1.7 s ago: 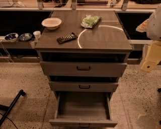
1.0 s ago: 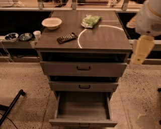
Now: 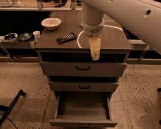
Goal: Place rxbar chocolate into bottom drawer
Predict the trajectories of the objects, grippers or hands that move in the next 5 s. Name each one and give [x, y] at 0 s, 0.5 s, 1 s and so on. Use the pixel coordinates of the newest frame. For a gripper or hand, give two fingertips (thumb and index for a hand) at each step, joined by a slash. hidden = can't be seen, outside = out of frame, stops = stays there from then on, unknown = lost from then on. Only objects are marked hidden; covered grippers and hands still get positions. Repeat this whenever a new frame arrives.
dark chocolate RXBAR: [67, 38] [67, 38] [67, 38] [67, 38] [67, 38] [67, 38] [67, 38] [66, 38] [68, 36] [71, 31] [73, 21]
robot gripper with yellow fingers: [96, 59]/[93, 23] [91, 53]/[85, 22] [86, 46]/[76, 22] [80, 44]/[71, 22] [76, 44]/[68, 24] [73, 46]/[65, 29] [70, 44]/[66, 33] [69, 41]/[67, 36] [71, 39]/[68, 33] [73, 34]/[71, 28] [74, 26]/[72, 17]

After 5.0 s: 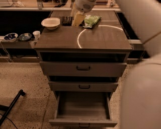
dark chocolate RXBAR: [73, 21] [73, 24] [73, 27] [71, 48] [72, 60] [75, 67] [77, 76] [77, 84] [78, 92] [80, 96] [81, 99]
clear plastic cup: hidden hidden hidden hidden hidden [147, 101] [127, 95] [116, 92] stops
robot gripper with yellow fingers: [74, 26]/[72, 17] [74, 29]/[72, 20] [74, 33]/[72, 22] [72, 54]/[70, 42] [72, 65]/[71, 54] [73, 72]/[73, 62] [75, 81]/[75, 71] [75, 88]/[76, 79] [76, 96]/[76, 88] [78, 100]/[78, 92] [80, 103]/[80, 95]
human hand: outside outside outside outside outside [148, 100]/[148, 93] [130, 96]/[129, 89] [123, 95]/[121, 86] outside outside outside

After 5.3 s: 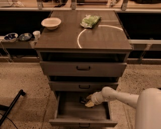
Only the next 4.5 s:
dark chocolate RXBAR: [87, 102] [89, 103] [90, 105] [90, 106] stops
robot gripper with yellow fingers: [86, 106]/[87, 98] [88, 107]/[89, 100] [89, 108]/[91, 102] [89, 111]/[92, 101] [89, 115]/[95, 97] [91, 117]/[97, 98] [93, 118]/[99, 98] [98, 118]/[101, 97] [103, 119]/[104, 96] [106, 119]/[106, 95]

